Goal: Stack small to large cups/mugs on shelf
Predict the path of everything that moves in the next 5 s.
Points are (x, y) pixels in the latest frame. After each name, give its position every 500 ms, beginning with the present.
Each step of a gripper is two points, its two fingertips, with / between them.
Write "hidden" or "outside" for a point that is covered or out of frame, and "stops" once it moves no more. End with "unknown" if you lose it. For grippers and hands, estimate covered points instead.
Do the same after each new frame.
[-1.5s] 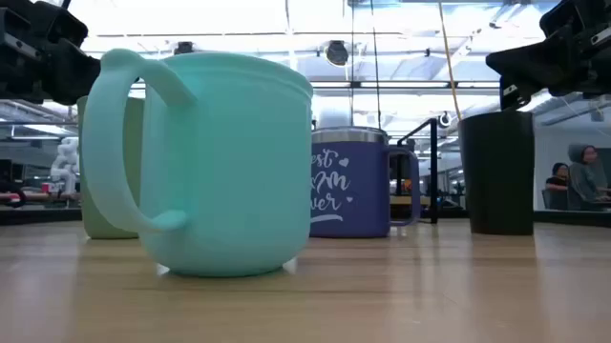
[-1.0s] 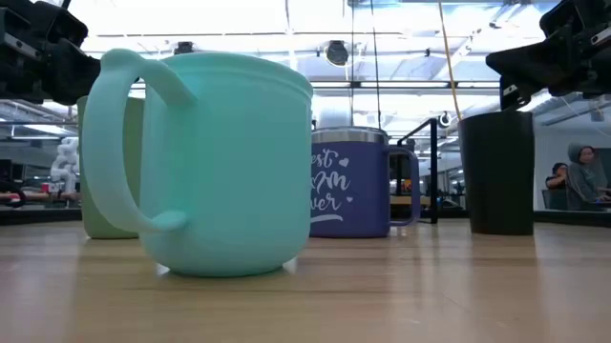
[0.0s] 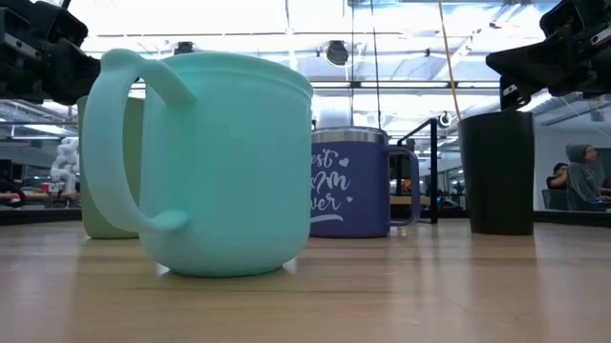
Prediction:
robot's left gripper: (138, 78)/(136, 76) (138, 78)/(136, 76) (138, 78)/(136, 76) (138, 78)/(136, 76) (138, 77)/(136, 76) (138, 77)/(136, 76) (138, 78)/(136, 76) (131, 44)/(129, 43) outside outside outside

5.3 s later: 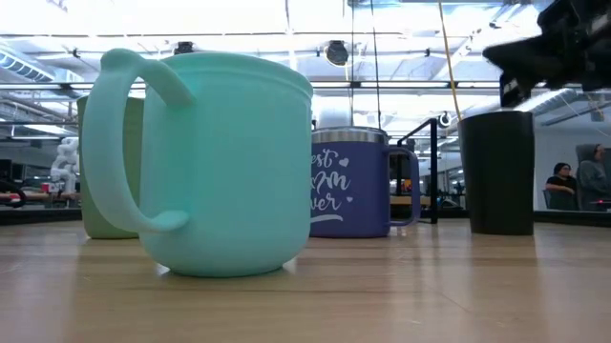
robot's left gripper: outside outside outside outside outside outside outside (182, 15)/(170, 10) (196, 17)/(187, 13) (201, 10)/(191, 5) (201, 9)/(192, 3)
robot's right gripper: (485, 45)/(485, 45) outside outside outside outside outside (464, 21)/(464, 22) (490, 56)/(484, 66) (514, 73)/(506, 82) (525, 112)/(513, 116) (509, 116)/(505, 117)

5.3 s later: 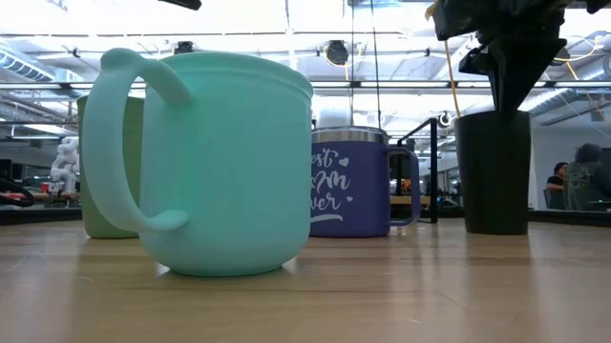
black tumbler: (494, 172) (495, 172) (493, 172) (491, 172) (488, 173) (461, 131) (415, 82) (379, 81) (350, 101) (361, 118) (368, 133)
robot's left gripper: (201, 9)/(191, 3) (201, 9)/(191, 3) (201, 9)/(191, 3) outside outside (193, 13)/(182, 7) (204, 14)/(194, 9) (223, 21)/(217, 18) (228, 34)/(224, 30) stops
robot's right gripper: (504, 116)/(504, 116) (504, 116)/(502, 117) (502, 116)/(497, 118) (498, 116)/(496, 116) (497, 131)/(493, 132) (473, 105)/(472, 105) (414, 32)/(414, 32) (376, 34)/(376, 34) (350, 70)/(350, 70) (359, 94)/(359, 94) (366, 108)/(366, 108)

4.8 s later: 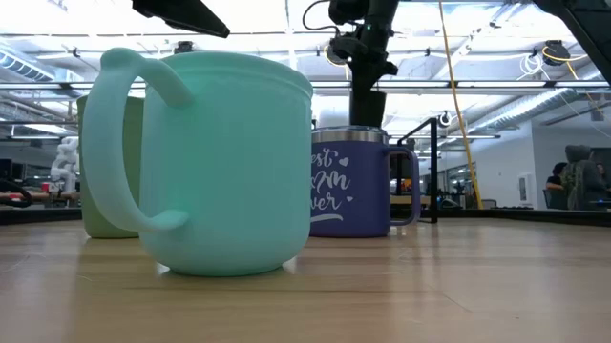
black tumbler: (365, 124) (372, 146) hidden hidden hidden hidden hidden hidden hidden hidden hidden
robot's right gripper: (359, 98)/(359, 98) (367, 120)/(367, 120) (362, 134)/(362, 134) (357, 136)/(360, 136) (347, 130)/(352, 131) (362, 88)/(367, 90) (359, 116)/(365, 117) (363, 132)/(368, 132) (366, 133)/(369, 133) stops

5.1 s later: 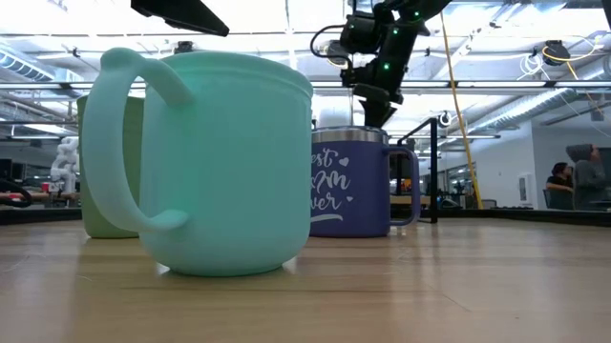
robot's left gripper: (229, 35)/(224, 31) (229, 35)/(224, 31) (229, 35)/(225, 31) (228, 35)/(224, 30) (213, 17)/(206, 7) (205, 7)/outside (206, 23)/(197, 12) (203, 35)/(193, 24) (209, 25)/(200, 15) (214, 25)/(205, 17) (218, 29)/(210, 22)
robot's right gripper: (368, 133)/(370, 132) (364, 132)/(366, 131) (354, 106)/(357, 107) (356, 58)/(357, 61) outside/(378, 3) outside/(403, 1) (397, 10)/(394, 21) (415, 36)/(412, 45) (419, 21)/(418, 40) (457, 33)/(451, 66) (434, 112)/(439, 123)

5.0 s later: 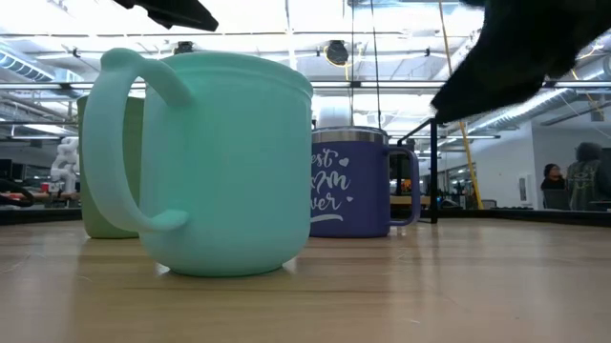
purple mug with white lettering: (350, 182) (347, 182) (343, 182) (340, 182) (338, 181) (332, 169) (324, 114) (321, 68) (326, 45) (324, 32) (318, 23)
robot's left gripper: (218, 29)/(210, 22) (218, 29)/(211, 22) (219, 28)/(211, 22) (223, 21)/(216, 13) (223, 20)/(216, 13) (223, 20)/(216, 13) (229, 9)/outside outside (305, 12)/(309, 12) (313, 8)/(322, 5) (318, 14)/(328, 18)
robot's right gripper: (434, 112)/(439, 123) (403, 153)/(412, 160) (398, 158)/(405, 163) (386, 161)/(392, 166) (381, 167)/(386, 170) (375, 156)/(379, 160) (361, 108)/(366, 113) (357, 63)/(362, 71) (359, 41)/(365, 49) (357, 34)/(363, 41) (349, 24)/(354, 33)

